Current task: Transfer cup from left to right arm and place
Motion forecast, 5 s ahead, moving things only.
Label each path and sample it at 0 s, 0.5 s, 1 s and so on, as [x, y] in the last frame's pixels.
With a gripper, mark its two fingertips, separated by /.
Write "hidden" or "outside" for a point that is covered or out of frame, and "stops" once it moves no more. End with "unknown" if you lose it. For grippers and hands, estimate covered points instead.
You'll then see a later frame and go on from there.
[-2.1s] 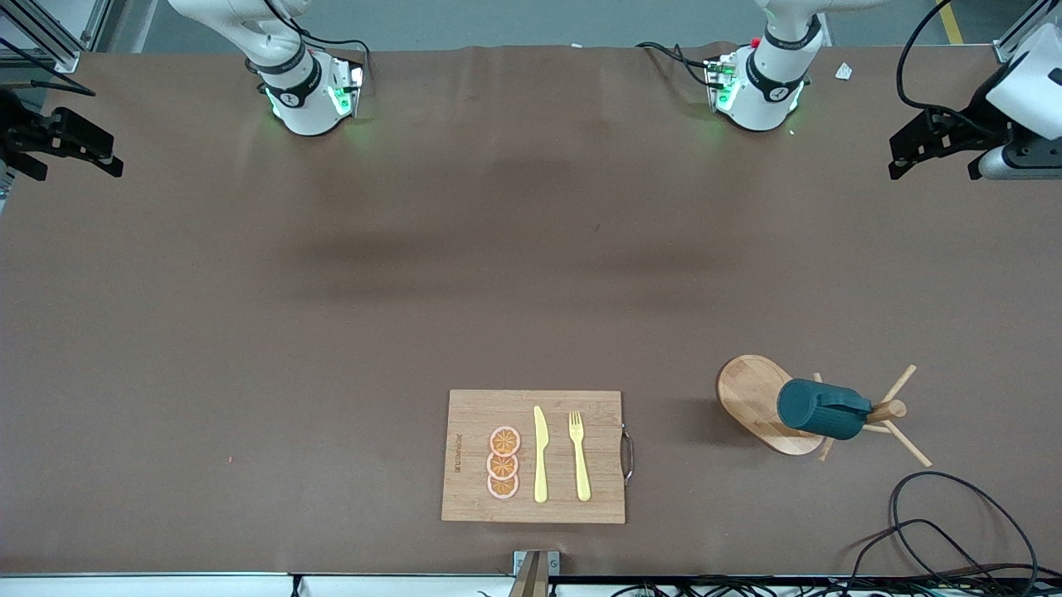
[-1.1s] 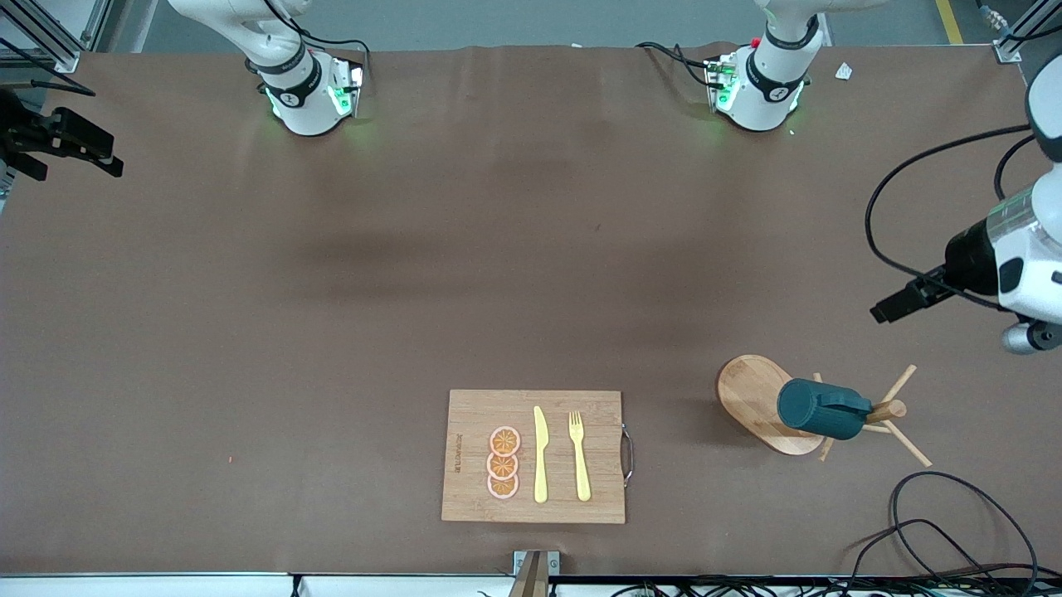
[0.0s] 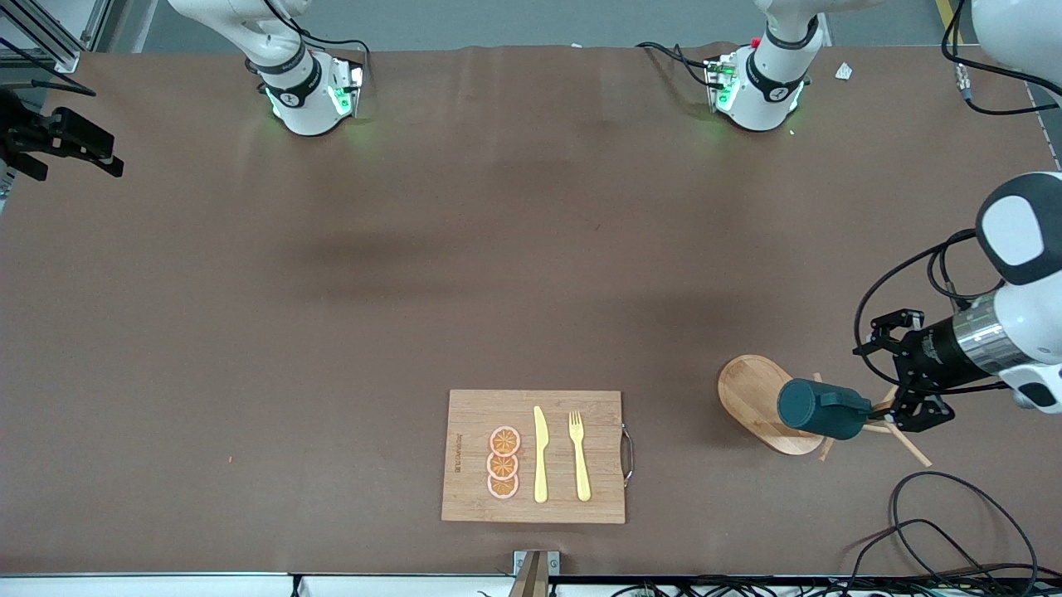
dark teal cup: [823, 408] [823, 408] [823, 408] [823, 408] [819, 412] [818, 413] [806, 408] [751, 386] [643, 344] [569, 322] [520, 304]
robot's left gripper: [872, 415]/[858, 356] [870, 429]/[852, 371] [847, 433]/[832, 376] [832, 438]/[819, 382] [826, 440]/[813, 386] [824, 438]/[813, 390] [820, 437]/[809, 389] [772, 417]/[769, 368] [627, 359]/[650, 321] [539, 321]/[576, 298] [497, 306]/[534, 290]
robot's right gripper: [48, 174]/[118, 170] [48, 174]/[118, 170] [48, 174]/[118, 170] [48, 174]/[118, 170] [48, 174]/[118, 170] [47, 174]/[118, 171] [46, 176]/[117, 172] [46, 176]/[117, 172] [44, 176]/[115, 172] [46, 180]/[116, 177] [65, 217]/[131, 215]

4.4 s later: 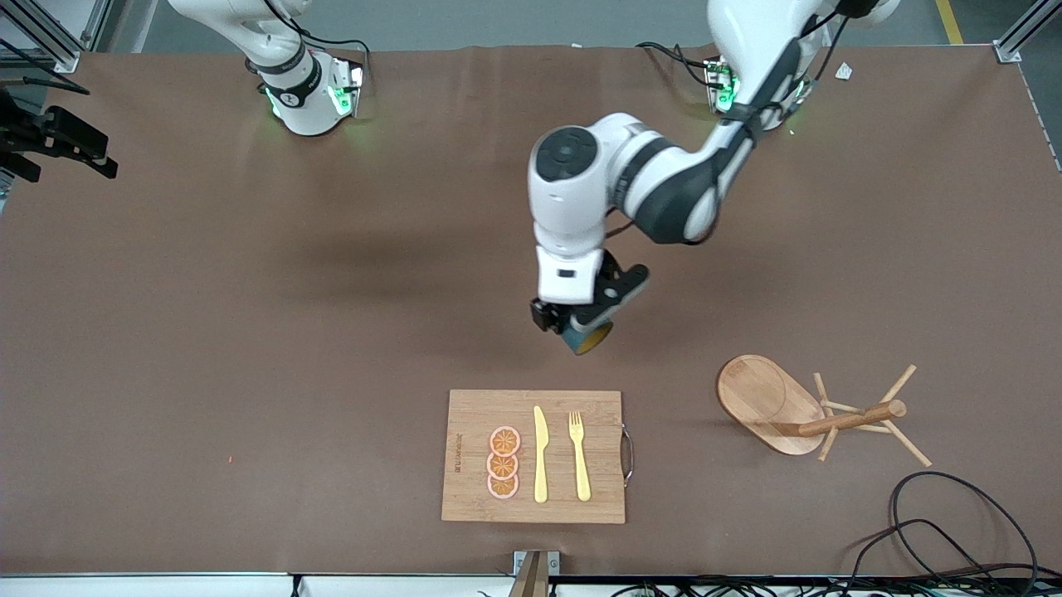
dark teal cup: [582, 327] [532, 310] [491, 285] [483, 275] [482, 269] [482, 261] stops
robot's left gripper: [556, 328]/[591, 302] [508, 313]/[546, 295] [473, 286]/[510, 274] [468, 280]/[504, 271] [466, 274]/[502, 266] [464, 263]/[505, 254] [465, 231]/[504, 218] [450, 192]/[489, 175] [483, 191]/[519, 163] [551, 226]/[587, 188] [669, 297]/[707, 254]
robot's right gripper: [41, 176]/[113, 172] [63, 204]/[129, 202] [75, 253]/[137, 253] [102, 280]/[161, 281] [162, 309]/[215, 312] [199, 328]/[250, 331] [252, 323]/[301, 329] [301, 317]/[347, 323] [359, 296]/[403, 299] [408, 269]/[451, 274] [441, 258]/[483, 260]

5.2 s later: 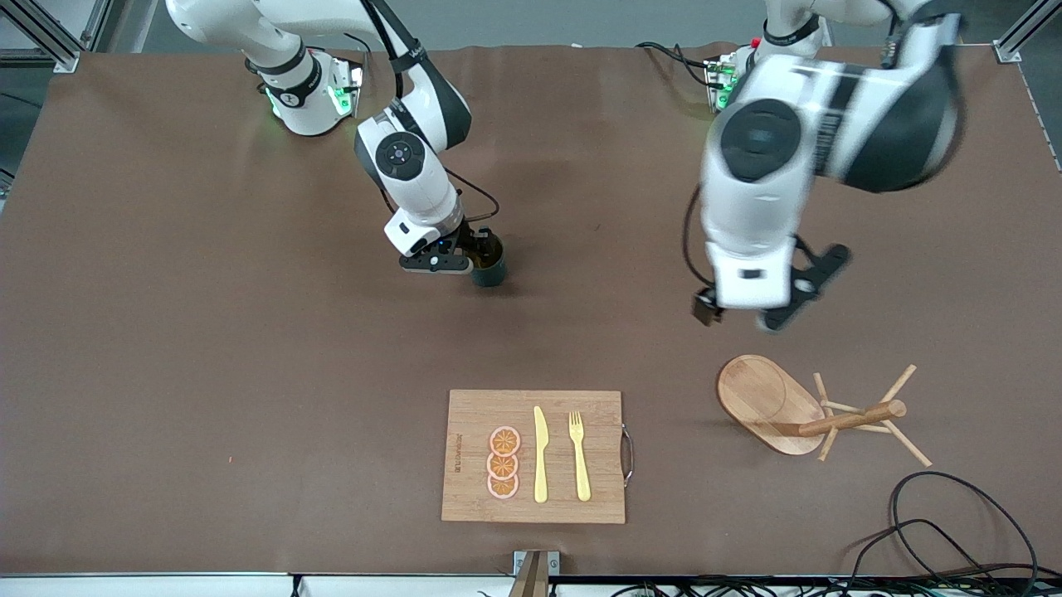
dark teal cup: [483, 259] [482, 261] [481, 264] [406, 276] [327, 289] [272, 289] [258, 281] stops
robot's left gripper: [717, 315]/[759, 273] [837, 319]/[891, 287] [920, 275]/[988, 260] [932, 233]/[1005, 224] [925, 208]/[997, 200] [924, 202]/[997, 195] [922, 203]/[995, 196] [897, 201]/[970, 197] [877, 200]/[949, 198] [875, 199]/[946, 198] [883, 194]/[954, 193]
robot's right gripper: [448, 256]/[484, 257] [466, 256]/[470, 256] [460, 264]/[462, 263] [396, 286]/[398, 285] [307, 305]/[308, 304] [239, 306]/[240, 304] [236, 296]/[237, 294] [245, 293]/[245, 291] [241, 294]/[242, 291] [234, 305]/[241, 281] [202, 297]/[220, 252]

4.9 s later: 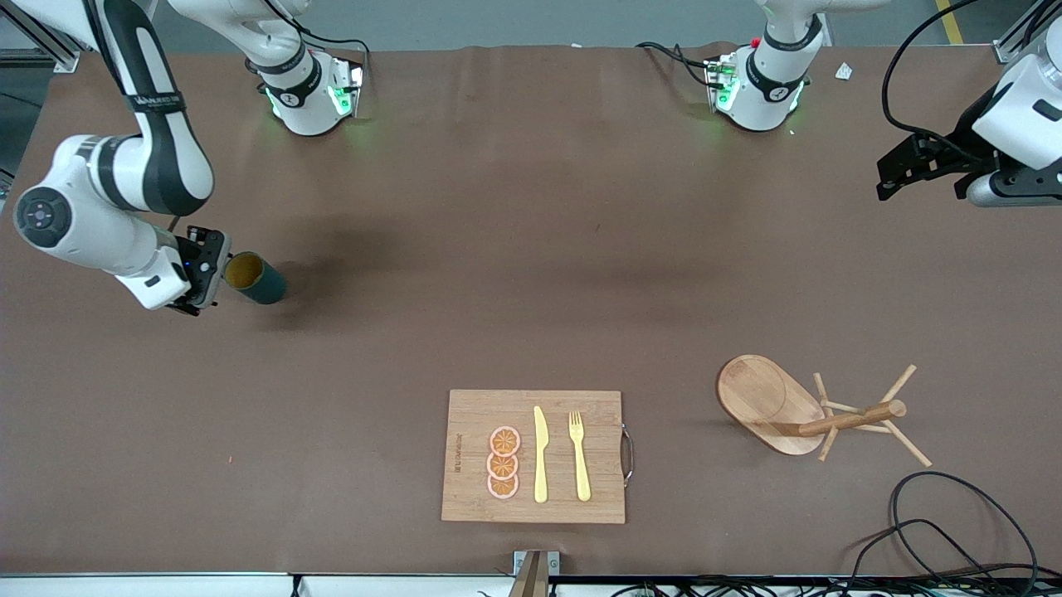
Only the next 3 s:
robot's left gripper: [882, 195]/[953, 194] [885, 191]/[956, 189] [892, 189]/[964, 187] [913, 190]/[985, 185] [922, 191]/[993, 184] [910, 189]/[982, 185] [900, 187]/[971, 184]
robot's right gripper: [210, 301]/[225, 257] [142, 285]/[180, 246] [82, 261]/[140, 241] [31, 231]/[97, 224] [42, 229]/[106, 221] [53, 229]/[117, 219] [40, 203]/[108, 194]

